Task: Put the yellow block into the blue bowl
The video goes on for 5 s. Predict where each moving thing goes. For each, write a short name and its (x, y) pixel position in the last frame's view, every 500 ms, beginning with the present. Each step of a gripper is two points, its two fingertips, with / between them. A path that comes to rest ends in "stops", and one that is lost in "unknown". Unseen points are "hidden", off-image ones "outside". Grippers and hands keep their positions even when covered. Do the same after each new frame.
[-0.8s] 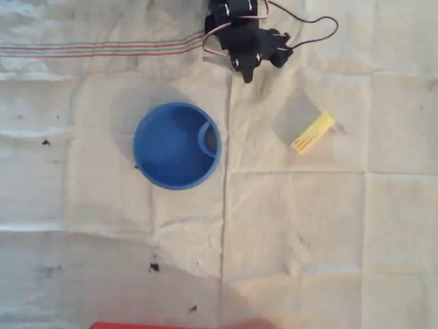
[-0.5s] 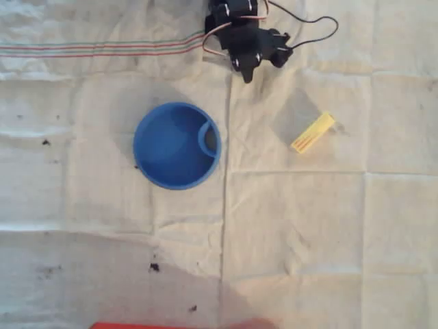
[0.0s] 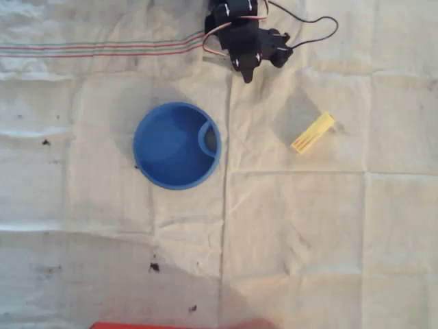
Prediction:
yellow block: (313, 132) (313, 132) (313, 132) (313, 132) (313, 132) (313, 132) (313, 132) (313, 132) (312, 131) (308, 125) (250, 129)
gripper: (245, 80)/(245, 80) (245, 80)/(245, 80) (261, 84)/(261, 84) (288, 88)/(288, 88) (300, 114)/(303, 117) (302, 122)/(320, 140) (301, 122)/(319, 140) (297, 120)/(314, 138) (297, 124)/(311, 138) (296, 125)/(300, 129) (240, 133)/(242, 139)

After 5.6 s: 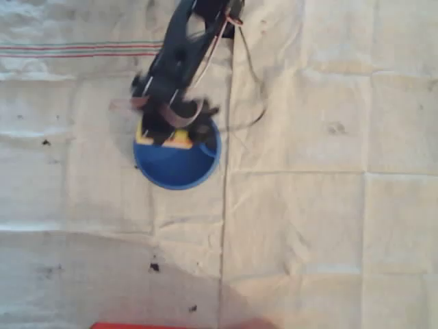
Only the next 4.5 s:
yellow block: (165, 136) (164, 147) (164, 153) stops
gripper: (165, 127)/(164, 133) (159, 142)/(158, 148) (162, 146)/(159, 165) (168, 124)/(168, 125) (192, 85)/(192, 85) (239, 71)/(239, 71) (256, 78)/(256, 78) (253, 78)/(253, 78) stops

